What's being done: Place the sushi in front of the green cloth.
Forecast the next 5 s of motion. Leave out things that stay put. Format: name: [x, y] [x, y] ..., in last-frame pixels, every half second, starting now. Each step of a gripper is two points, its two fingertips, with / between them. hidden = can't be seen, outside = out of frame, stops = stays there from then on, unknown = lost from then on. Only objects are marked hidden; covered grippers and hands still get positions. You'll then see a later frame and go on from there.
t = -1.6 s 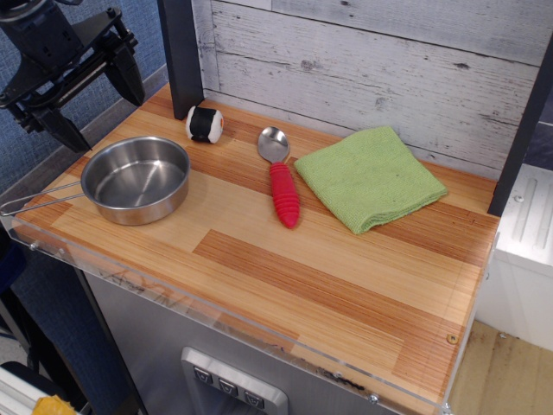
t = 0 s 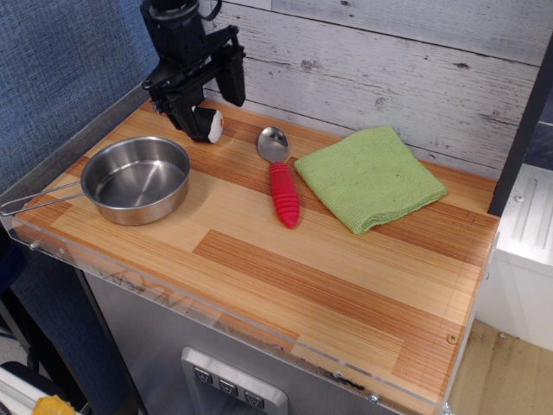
black and white sushi roll: [205, 124] [205, 124] [205, 124] [200, 122] [190, 103] [192, 84] [226, 109] [288, 177] [309, 233] [312, 254] [314, 275]
black robot gripper: [193, 136]/[239, 105] [204, 142]/[245, 114] [213, 146]/[240, 127] [210, 147]/[229, 133] [200, 130]/[218, 115] [202, 115]/[223, 99] [234, 144]/[259, 127] [291, 214]/[319, 199] [305, 273]/[341, 260] [300, 297]/[350, 279] [294, 321]/[359, 298]

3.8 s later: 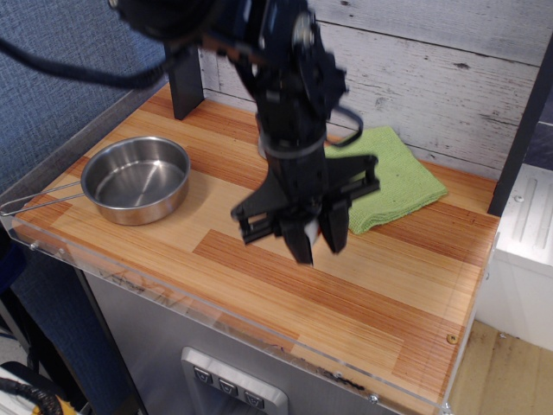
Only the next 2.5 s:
black and white sushi roll: [308, 225] [310, 246] [313, 267] [314, 275] stops
black robot gripper: [308, 264]/[337, 252] [302, 287]/[346, 272] [296, 311]/[356, 291] [286, 300]/[354, 274] [274, 266]/[344, 233] [238, 223]/[311, 181]

